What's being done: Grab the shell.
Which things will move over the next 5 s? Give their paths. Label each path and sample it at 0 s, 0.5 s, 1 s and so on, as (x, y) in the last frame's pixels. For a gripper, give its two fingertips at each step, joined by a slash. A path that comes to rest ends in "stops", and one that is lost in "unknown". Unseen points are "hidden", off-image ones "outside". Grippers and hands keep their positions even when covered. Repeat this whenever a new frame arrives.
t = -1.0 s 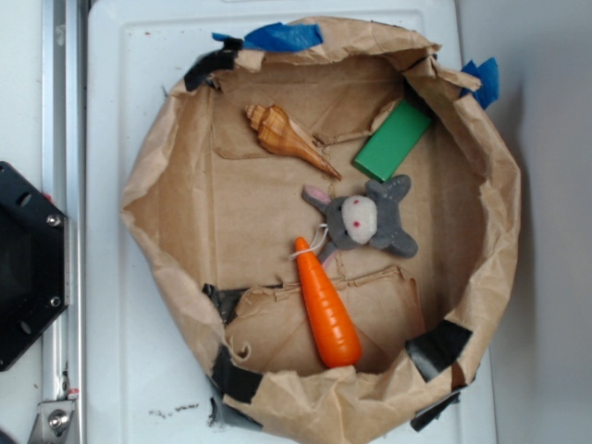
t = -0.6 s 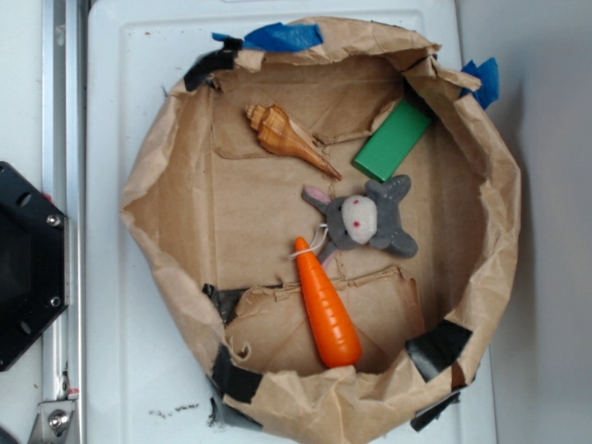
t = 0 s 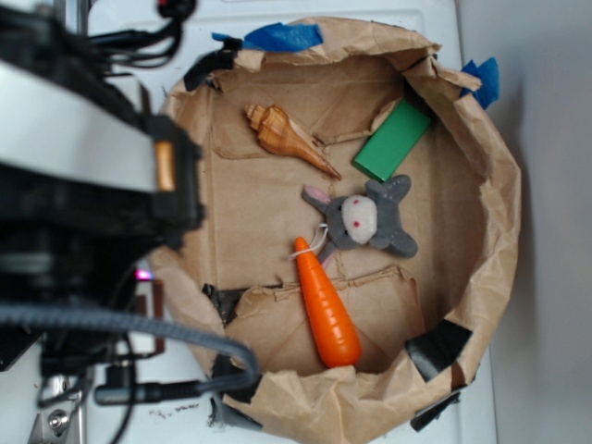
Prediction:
black robot gripper: (111, 264)/(111, 162) (223, 235)/(235, 148) (242, 212)/(263, 131) (316, 162)/(339, 87) (307, 161)/(332, 89) (280, 166)/(308, 96) (272, 146)/(296, 79) (268, 138)/(291, 72) (270, 144)/(293, 79) (274, 156)/(296, 93) (278, 158)/(296, 104)

